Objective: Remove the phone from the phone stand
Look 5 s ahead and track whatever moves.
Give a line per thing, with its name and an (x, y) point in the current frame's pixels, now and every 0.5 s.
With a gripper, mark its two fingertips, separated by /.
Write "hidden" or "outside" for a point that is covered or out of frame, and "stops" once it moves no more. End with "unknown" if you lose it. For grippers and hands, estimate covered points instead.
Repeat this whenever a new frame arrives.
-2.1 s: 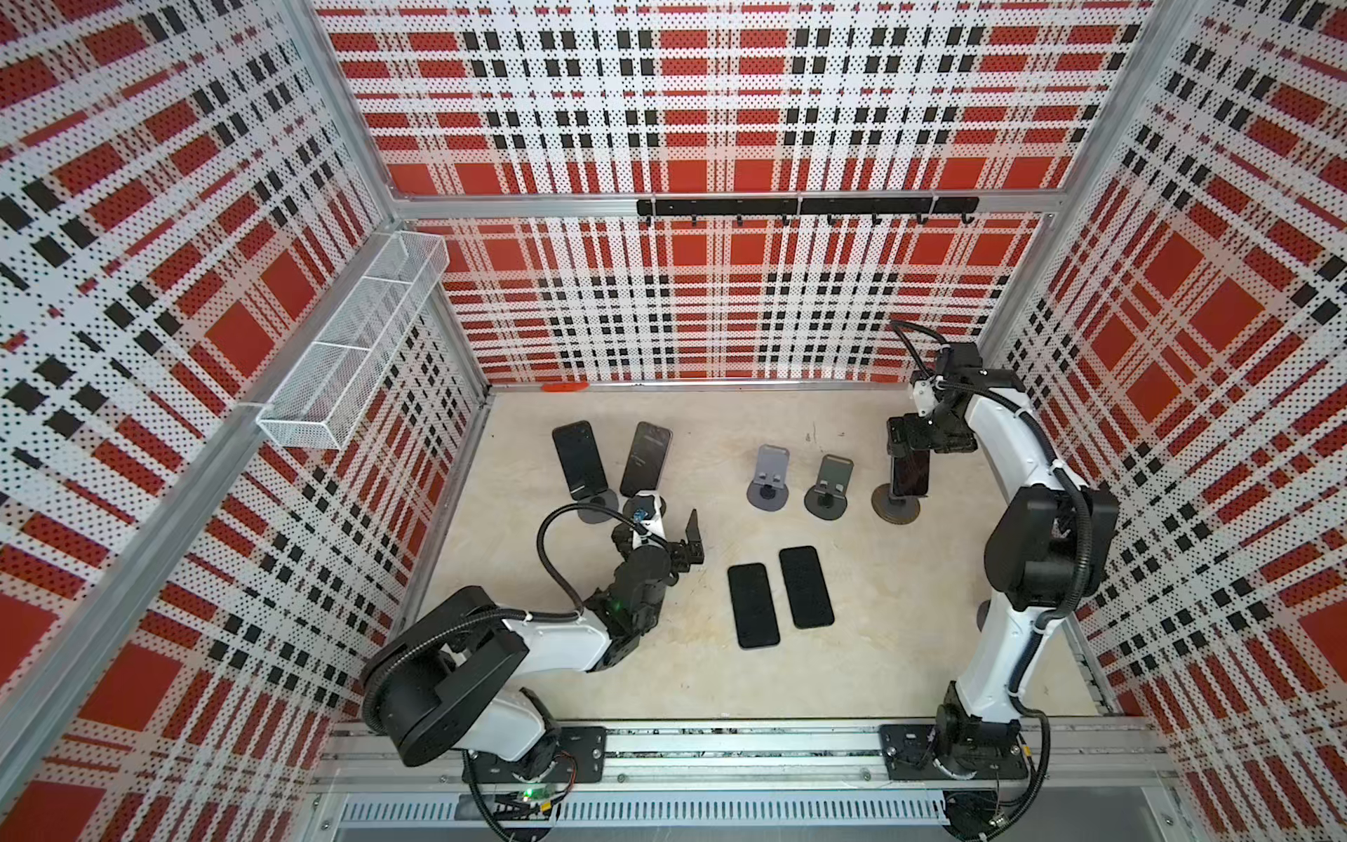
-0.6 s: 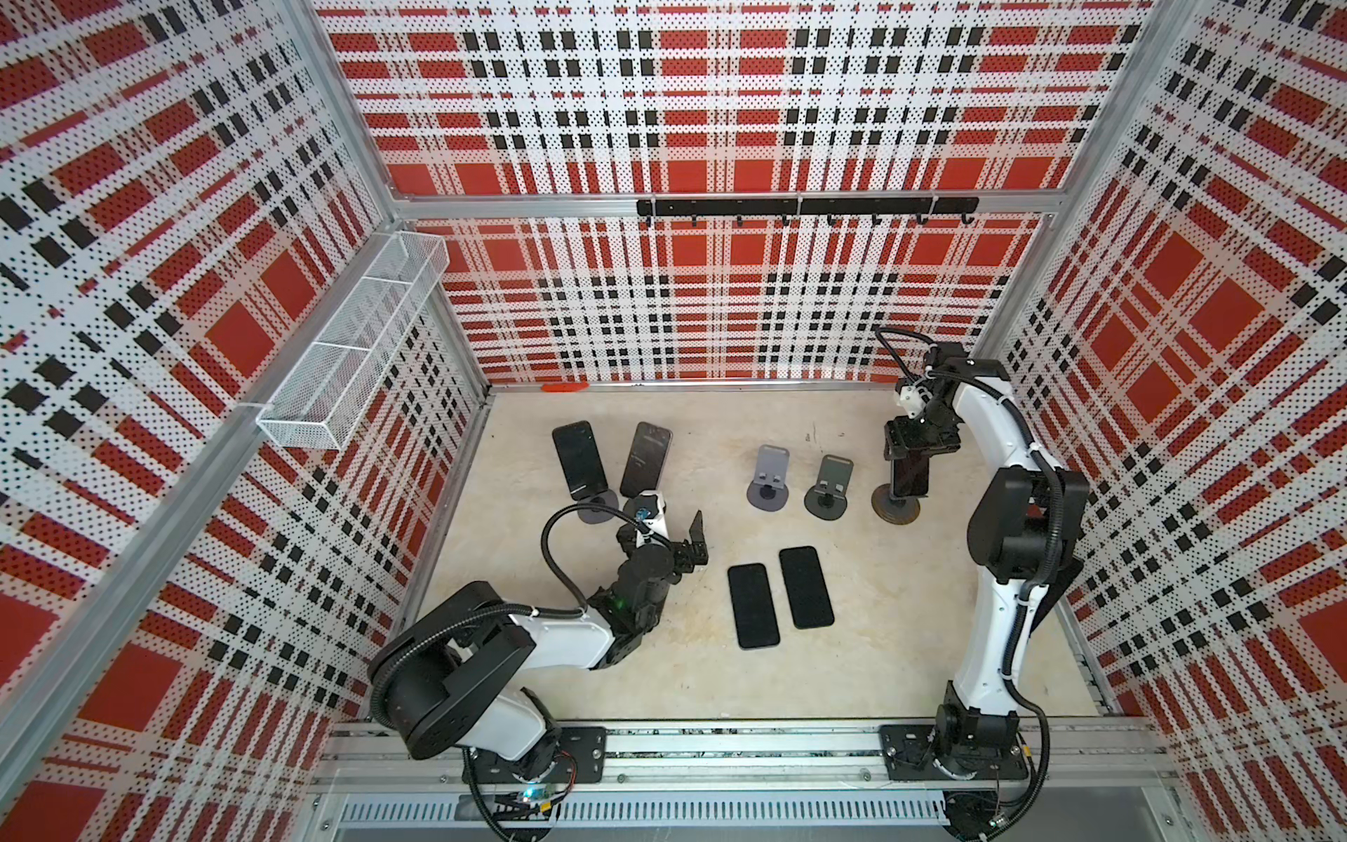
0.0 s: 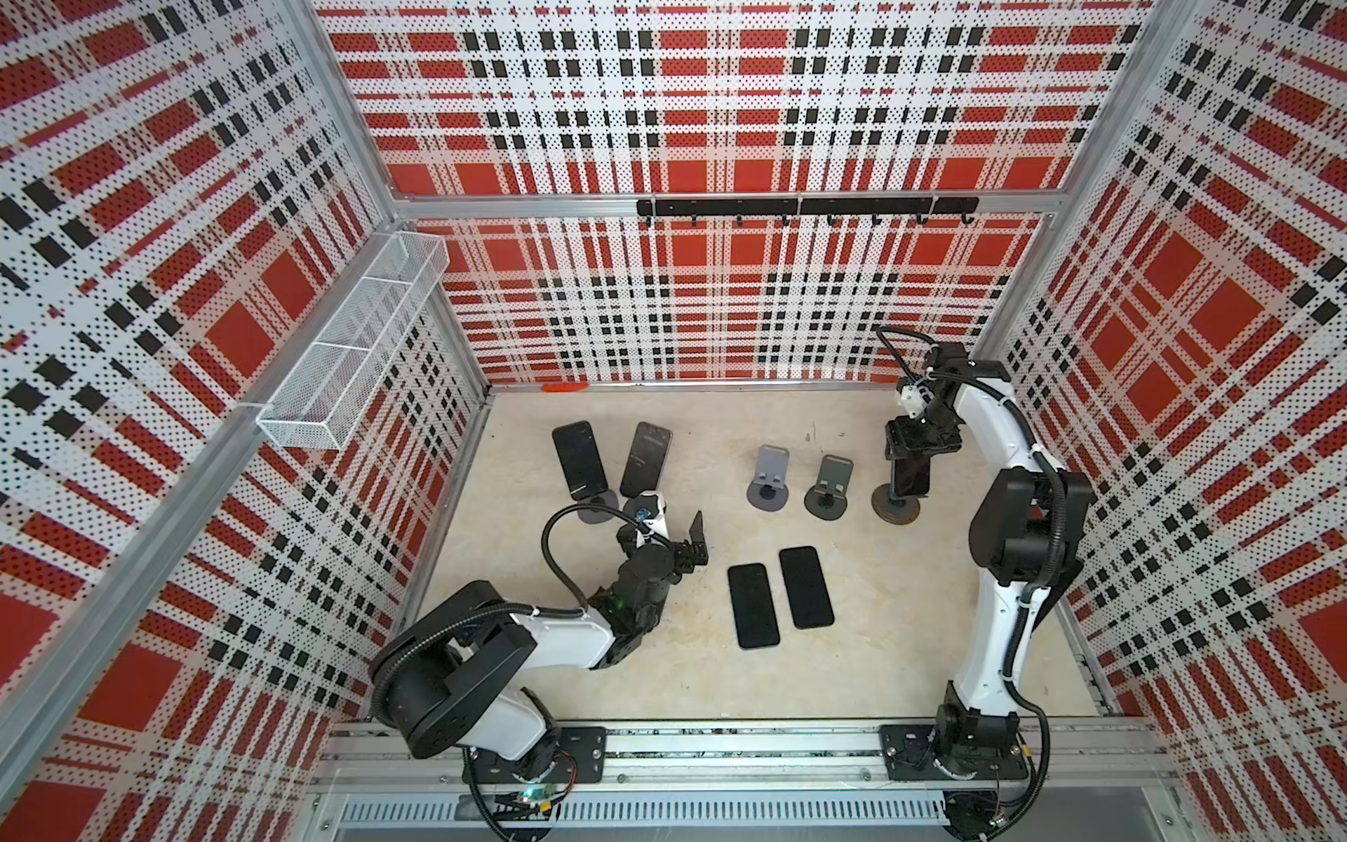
black phone: (909, 465) (906, 449) (893, 441) (809, 474) (749, 530) (741, 581) (792, 605) (837, 600) (866, 587) (864, 594) (862, 598)
robot's left gripper: (649, 514)/(700, 515) (649, 514)/(700, 514) (648, 513)/(700, 514) (638, 507)/(691, 506) (614, 514)/(667, 508) (589, 518)/(642, 504) (595, 520)/(647, 507) (604, 519)/(655, 507) stops
robot's right gripper: (889, 454)/(924, 451) (896, 435)/(932, 432) (872, 430)/(909, 424) (783, 468)/(814, 450) (715, 529)/(741, 502) (714, 586)/(741, 559) (766, 619)/(798, 597) (823, 587)/(860, 577) (843, 582)/(882, 574) (840, 590)/(878, 582) (836, 594)/(874, 586)

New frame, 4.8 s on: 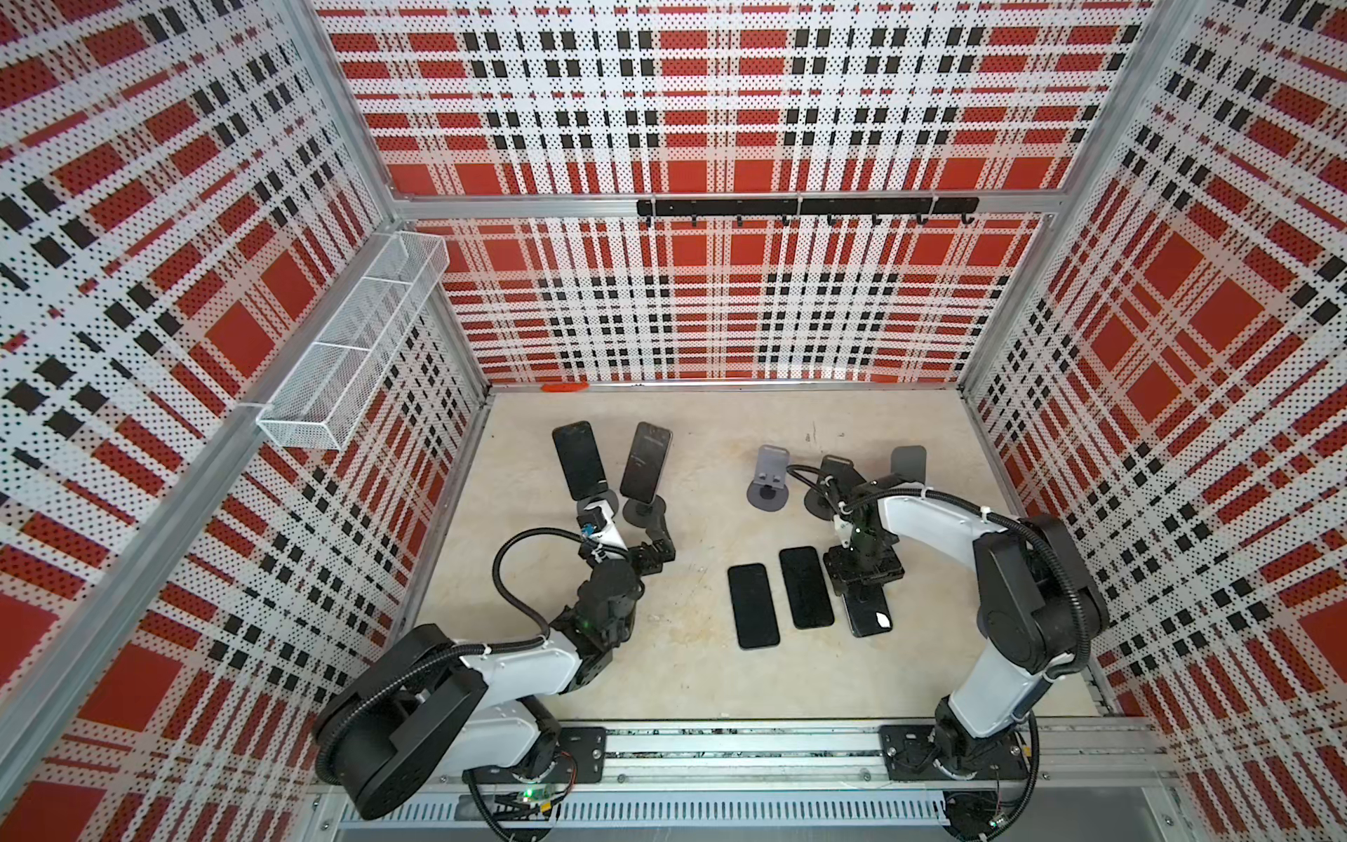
robot's right gripper: (838, 591)/(875, 583) (835, 593)/(873, 585) (834, 593)/(874, 585) (833, 588)/(875, 579) (860, 521)/(917, 520) (961, 490)/(1018, 529) (998, 477)/(1060, 521) (1046, 491)/(1098, 549) (1045, 551)/(1105, 602) (1015, 559)/(1073, 604) (1009, 556)/(1067, 599)

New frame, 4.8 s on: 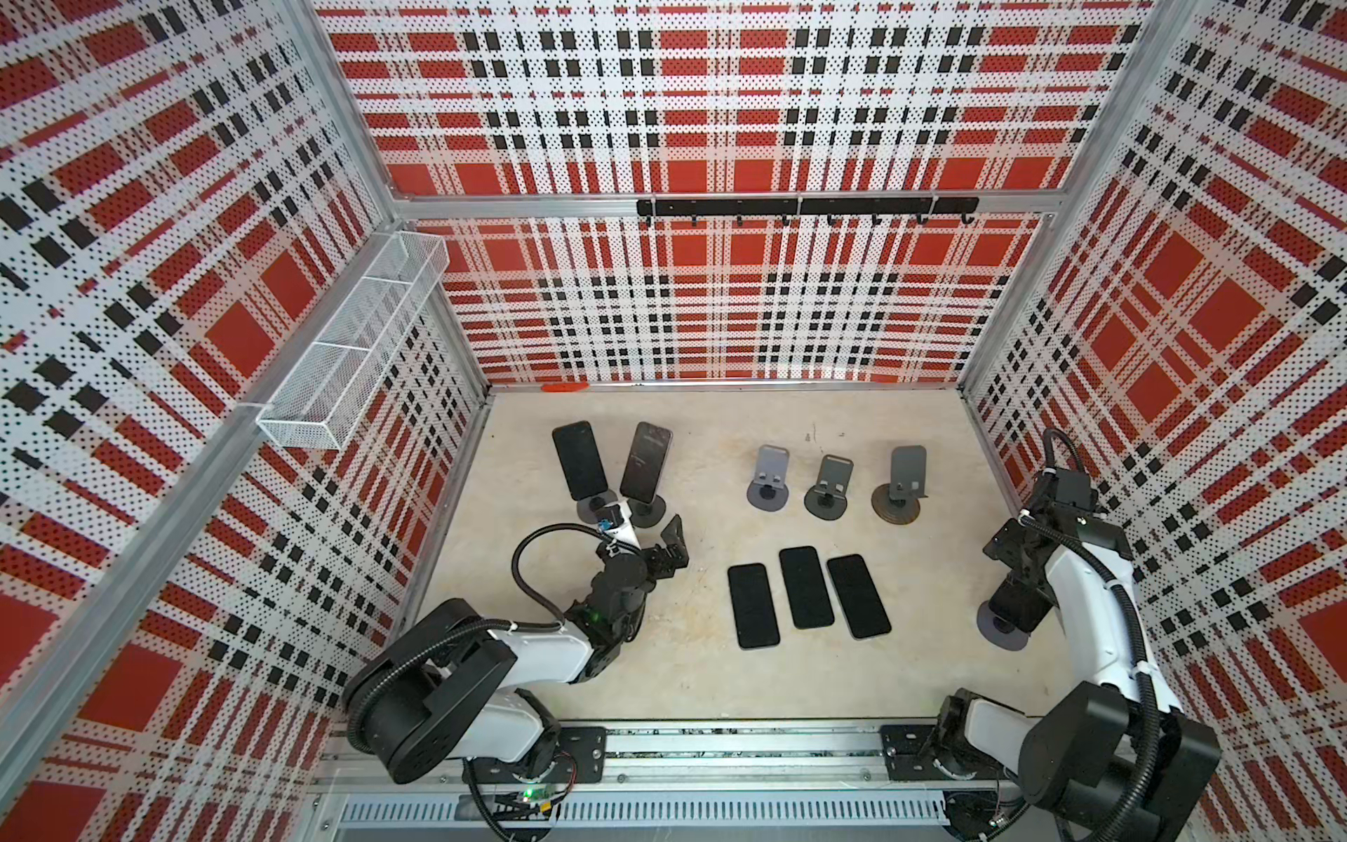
black phone: (1036, 585) (1036, 585) (1036, 585) (1036, 585) (1033, 584) (1028, 582) (1018, 573) (998, 563) (956, 551) (916, 549) (912, 561)
robot's right gripper: (1011, 556)/(1068, 599) (1007, 555)/(1064, 597) (1010, 552)/(1067, 594) (1022, 549)/(1082, 591) (1015, 545)/(1074, 585) (1016, 551)/(1062, 580) (1013, 541)/(1057, 568) (1000, 532)/(1042, 557) (931, 522)/(971, 536) (895, 521)/(934, 527) (890, 541)/(931, 543)

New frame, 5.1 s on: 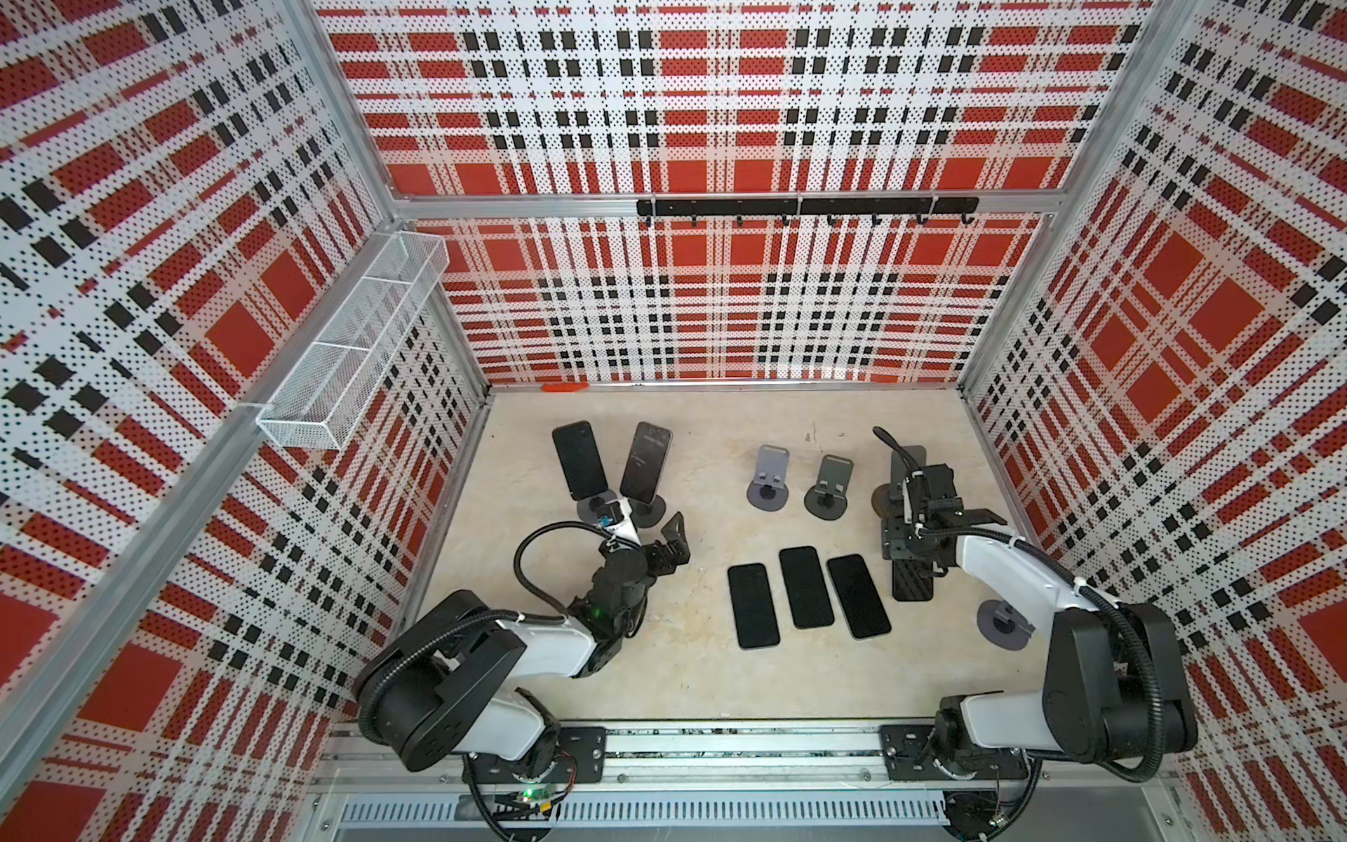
black phone: (911, 562) (825, 571) (739, 581) (698, 595) (695, 612) (701, 623) (703, 625) (702, 622) stops
robot's left gripper: (635, 525)/(680, 516) (619, 519)/(664, 506) (580, 521)/(626, 500) (561, 530)/(608, 505) (558, 531)/(604, 505) (549, 538)/(594, 508) (547, 545)/(591, 514) (543, 548)/(587, 515) (518, 566)/(558, 524) stops
robot's right gripper: (887, 541)/(927, 542) (797, 512)/(834, 503) (697, 545)/(734, 532) (666, 588)/(705, 581) (671, 594)/(711, 590) (679, 602)/(716, 597) (681, 604)/(718, 599) (676, 601)/(714, 596) stops

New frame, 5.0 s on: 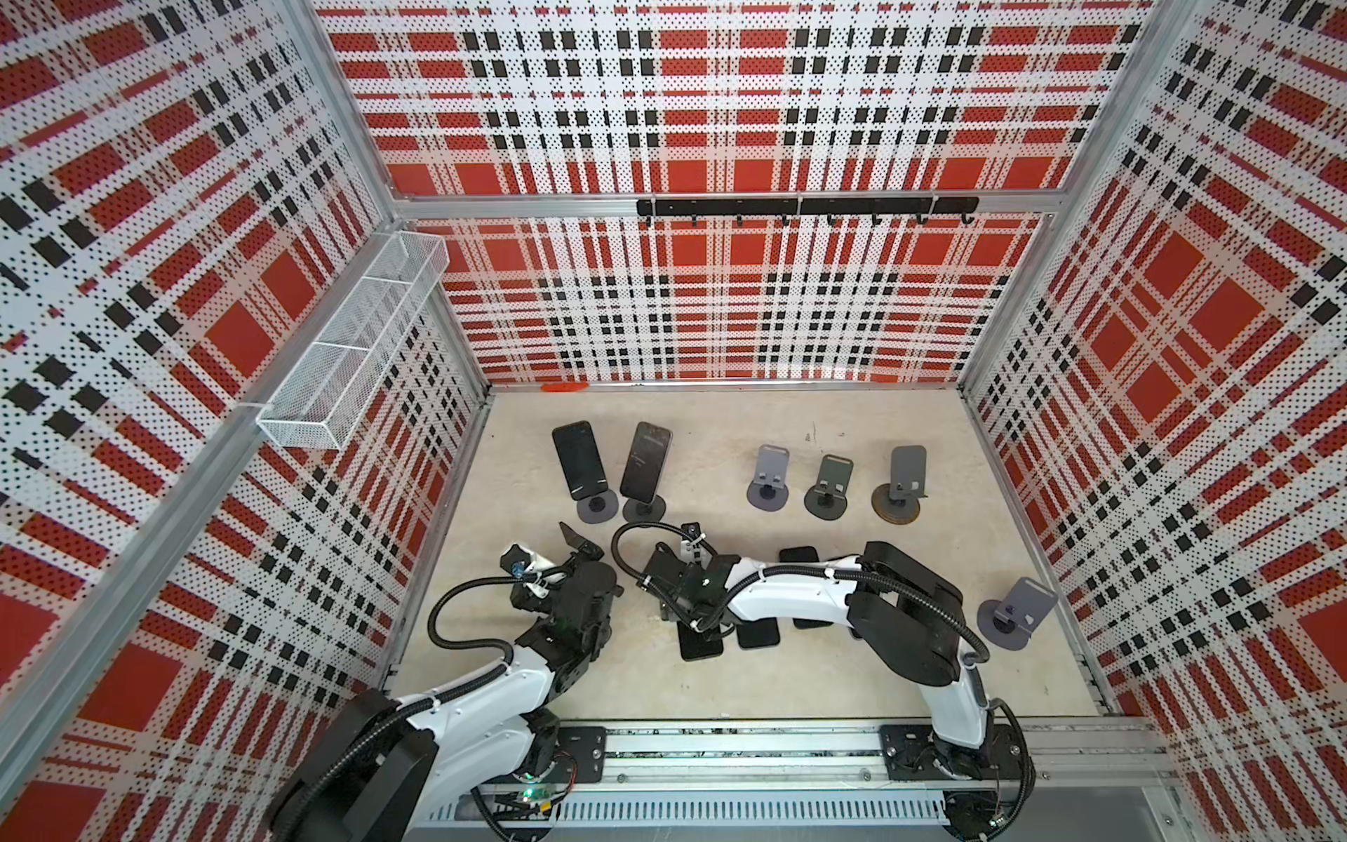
robot's left gripper: (522, 566)/(564, 525) (530, 561)/(572, 524) (562, 537)/(610, 512) (587, 500)/(638, 482) (648, 385)/(703, 390) (645, 407)/(694, 415) (636, 409)/(684, 419) (634, 413)/(679, 423) (635, 415)/(679, 426) (638, 428)/(682, 440) (635, 447)/(677, 459)
robot's right gripper: (671, 595)/(713, 590) (669, 593)/(717, 589) (678, 550)/(728, 548) (730, 511)/(784, 500) (800, 498)/(854, 495) (818, 507)/(869, 505) (807, 528)/(855, 518) stops

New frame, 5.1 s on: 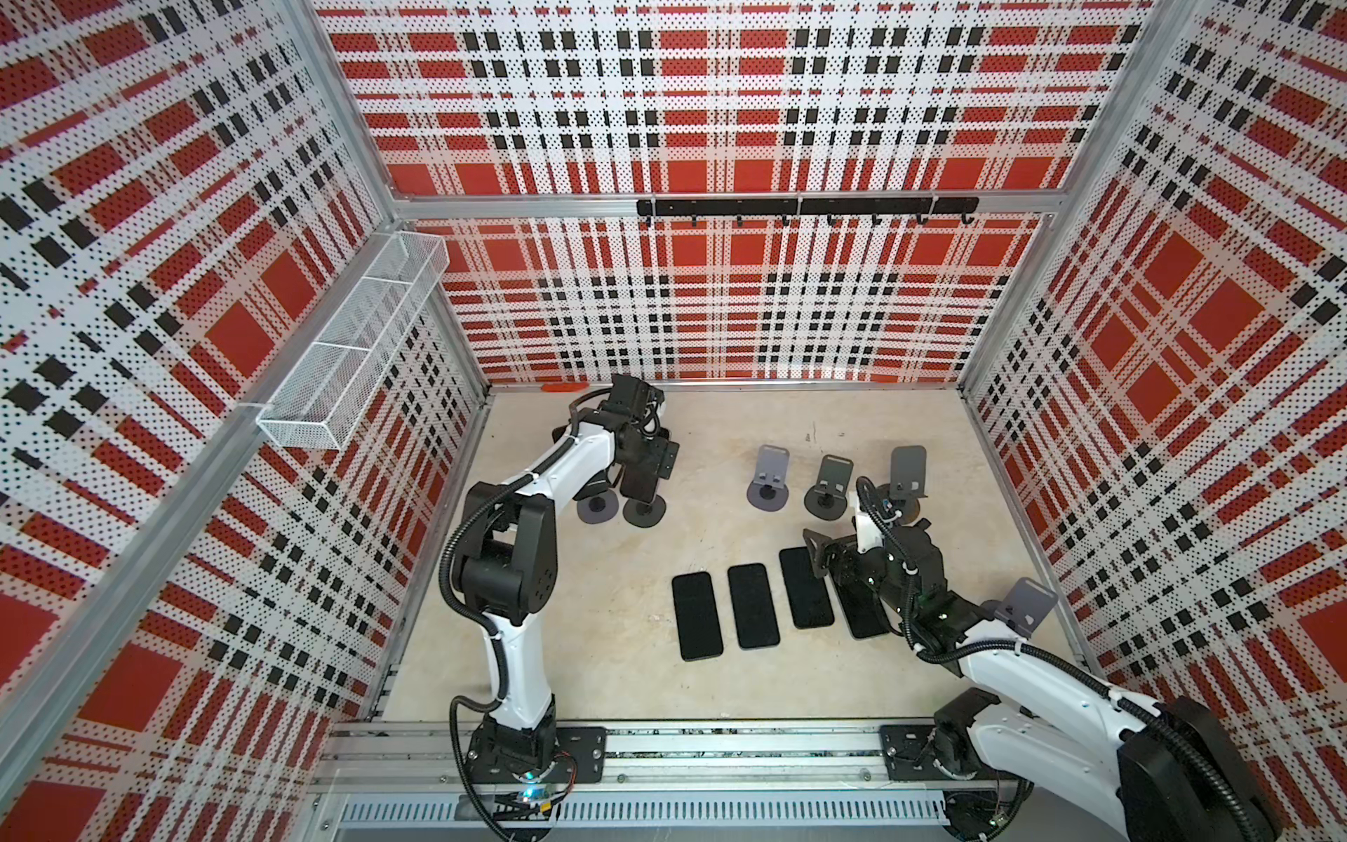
dark glossy phone: (646, 461) (644, 461) (646, 456) (653, 451) (653, 496) (642, 571) (648, 608) (647, 614) (642, 612) stops
robot's left gripper: (634, 452)/(675, 464) (631, 455)/(667, 466) (633, 449)/(668, 457) (643, 432)/(679, 442) (640, 472)/(678, 482) (630, 566)/(670, 568) (635, 604)/(674, 603) (633, 609)/(672, 608) (629, 603)/(669, 602) (617, 607)/(657, 603) (615, 604)/(657, 601)

